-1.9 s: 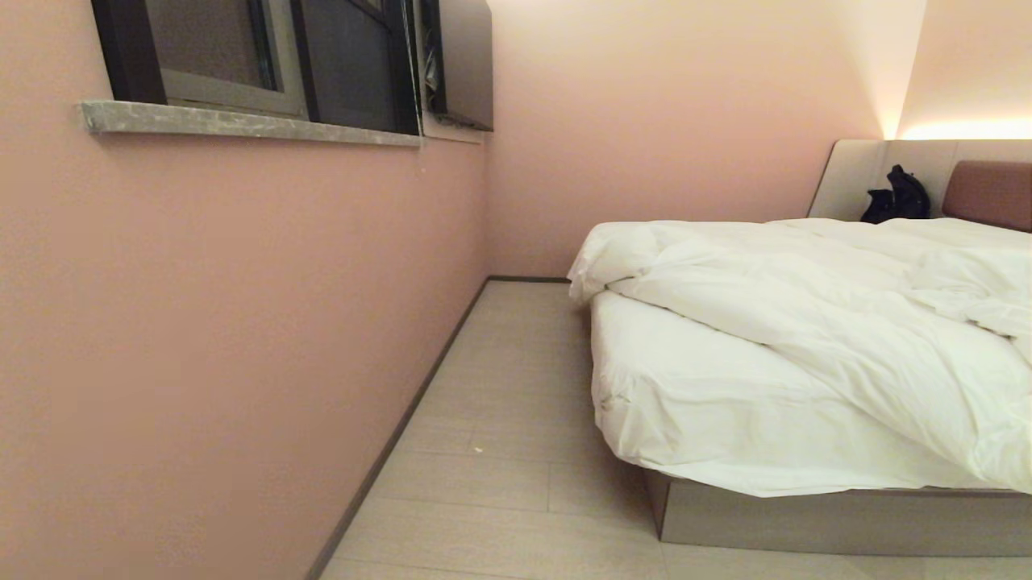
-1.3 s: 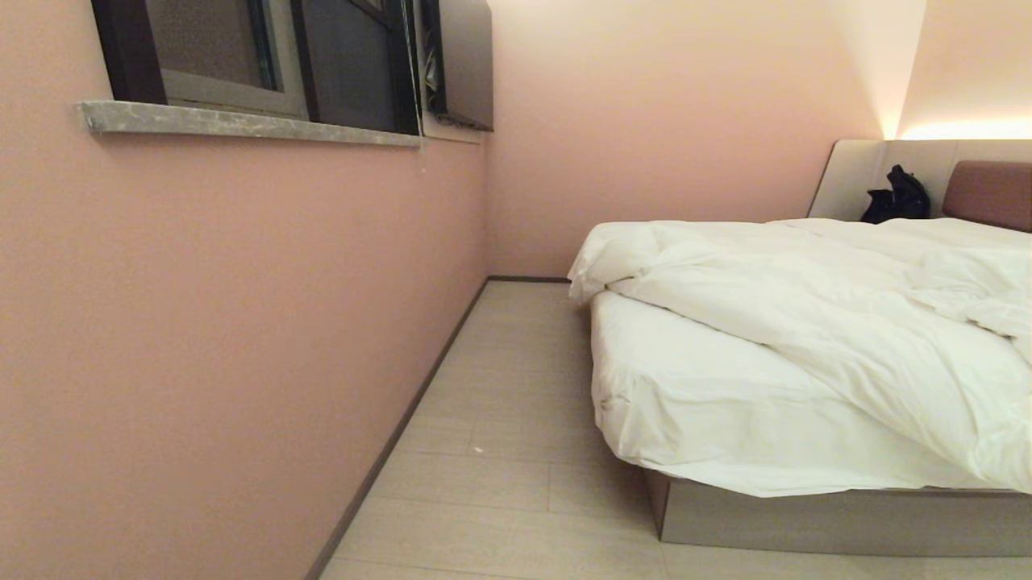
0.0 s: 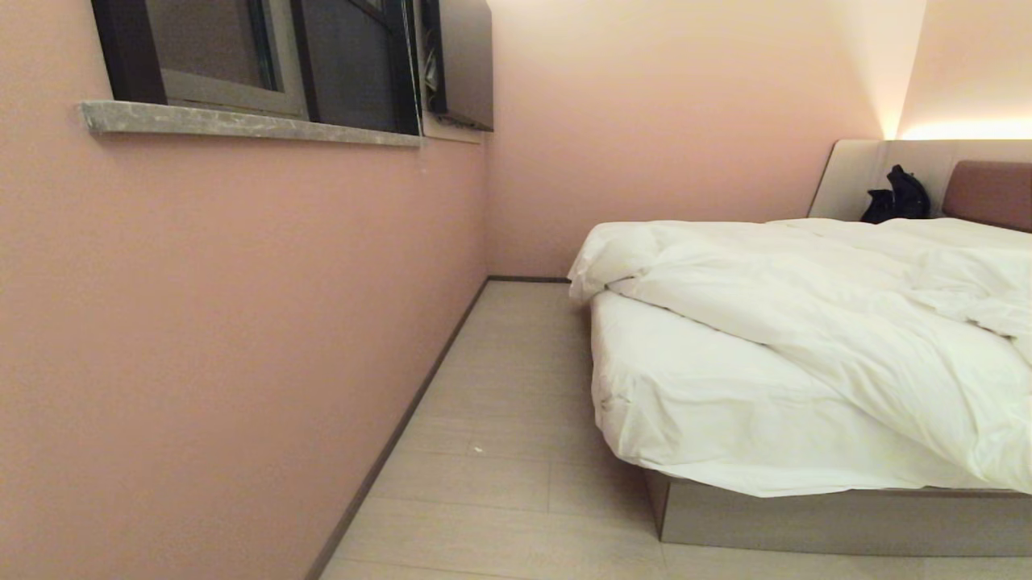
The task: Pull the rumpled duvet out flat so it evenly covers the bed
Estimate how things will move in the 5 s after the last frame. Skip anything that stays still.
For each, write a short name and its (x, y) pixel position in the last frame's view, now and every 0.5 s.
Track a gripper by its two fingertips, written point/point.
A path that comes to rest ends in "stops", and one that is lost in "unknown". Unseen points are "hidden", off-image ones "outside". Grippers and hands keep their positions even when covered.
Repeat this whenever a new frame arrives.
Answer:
white duvet: (848, 314) (852, 323) (855, 330) (855, 334) (855, 338) (841, 347) (826, 358) (807, 373) (785, 382) (765, 389) (753, 392)

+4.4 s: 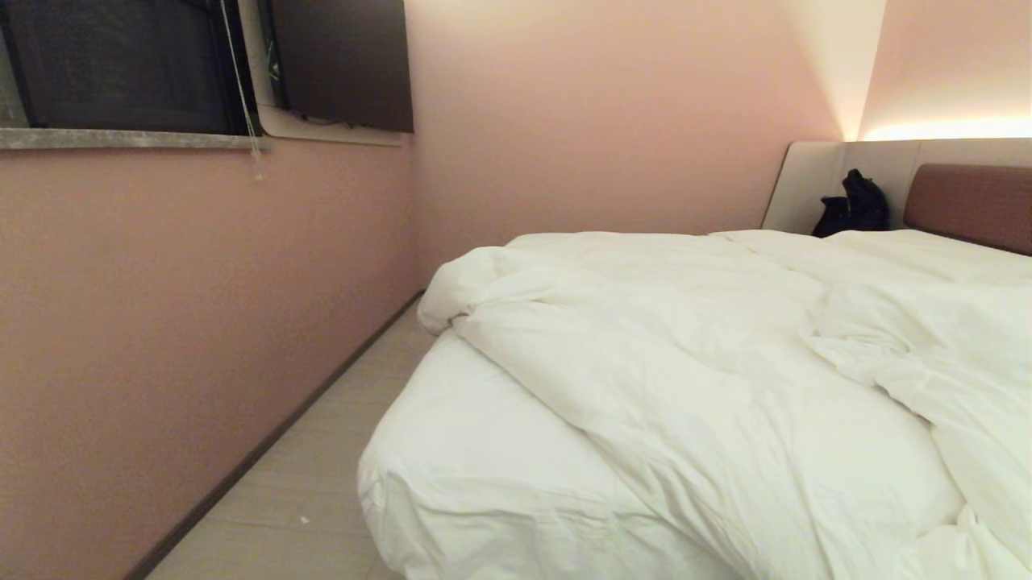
white duvet: (768, 388) (756, 392) (745, 393) (733, 393) stops
robot's left gripper: outside outside outside outside outside outside (158, 465)/(160, 465) (330, 377)/(332, 376) (434, 363)/(436, 363) (490, 366)/(492, 366) (508, 375)/(509, 375)

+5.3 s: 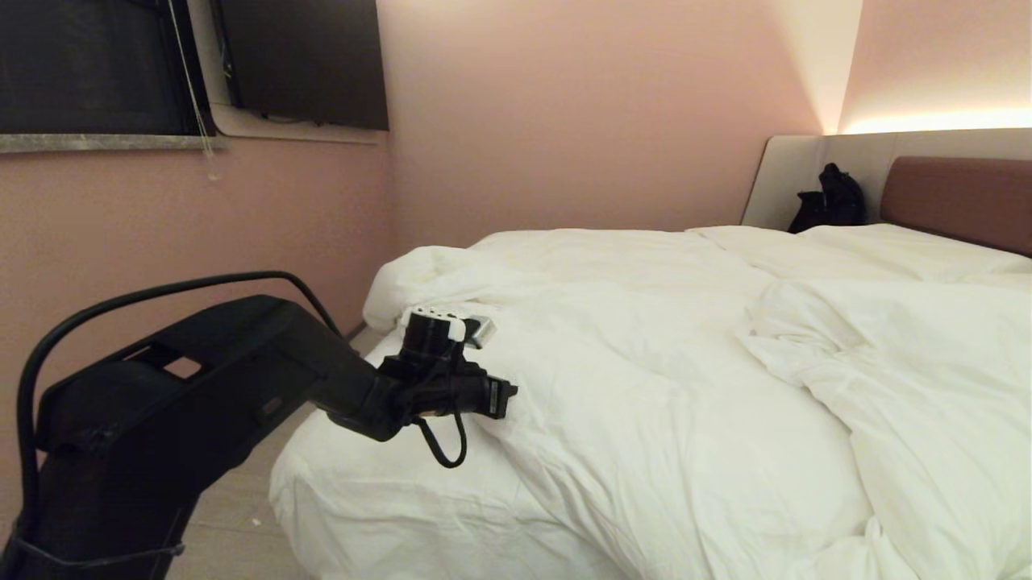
robot's left gripper: (517, 384)/(518, 384) (518, 373)/(544, 381) (529, 369)/(569, 382) (537, 383)/(582, 400) (549, 389)/(571, 397) (563, 400)/(564, 401) (555, 407)/(557, 407) (529, 399)/(531, 399) (538, 380)/(539, 380) (540, 381)/(552, 380) (560, 380)/(603, 383)

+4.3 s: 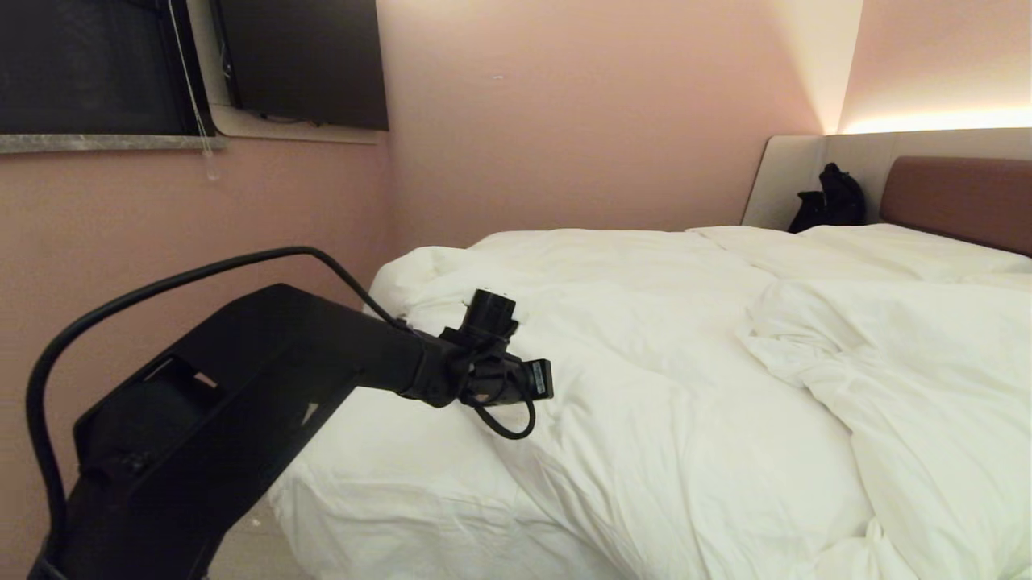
robot's left gripper: (541, 381)/(543, 381) (541, 379)/(573, 378) (597, 391)/(653, 403) (626, 417)/(697, 445) (616, 436)/(685, 468) (609, 462)/(665, 491) (622, 469)/(649, 482) (608, 464)/(612, 465) (544, 552)/(549, 554) outside outside

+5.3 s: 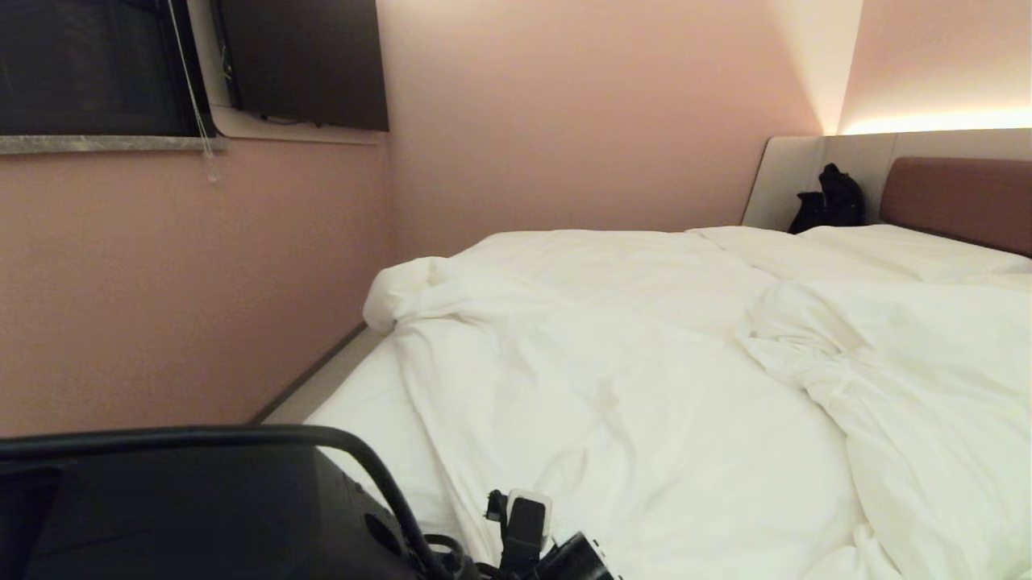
robot's left gripper: outside outside (535, 545)/(603, 563) (590, 370)/(646, 374) (619, 346)/(621, 347) (622, 380)/(628, 382) (624, 366)/(669, 378) (611, 385)/(667, 402) (596, 404)/(650, 422) (616, 417)/(624, 420) (616, 403)/(619, 404)

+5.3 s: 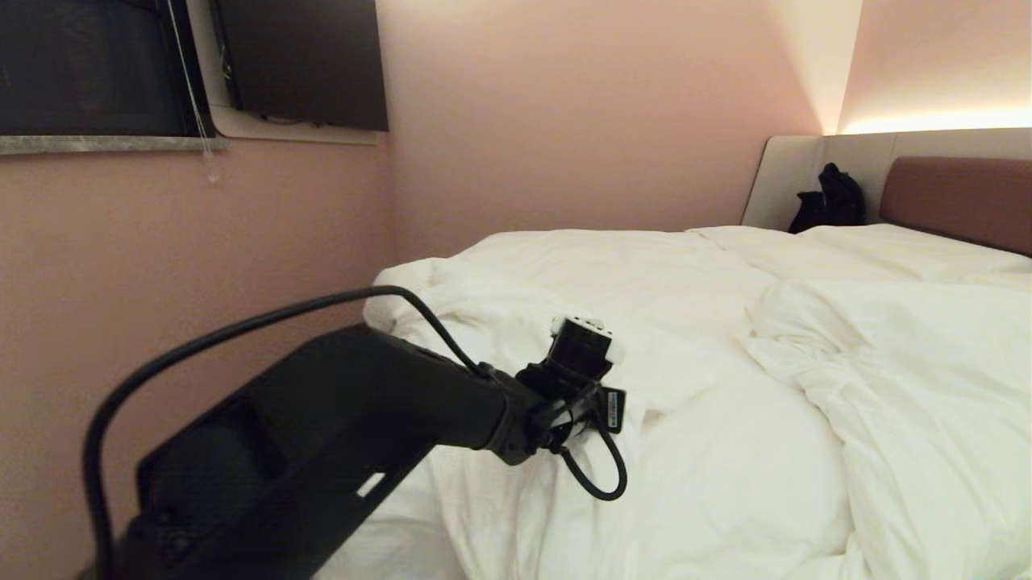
white duvet: (716, 401) (710, 404) (701, 408) stops
robot's left gripper: (594, 388)/(597, 388) (489, 409)/(492, 410) (411, 484)/(415, 484) (370, 517)/(409, 513) (344, 522)/(403, 516) (417, 411)/(420, 411) (528, 391)/(531, 392) (594, 399)/(596, 400) (595, 406)/(615, 411) (573, 382)/(625, 387) (543, 401)/(601, 408)

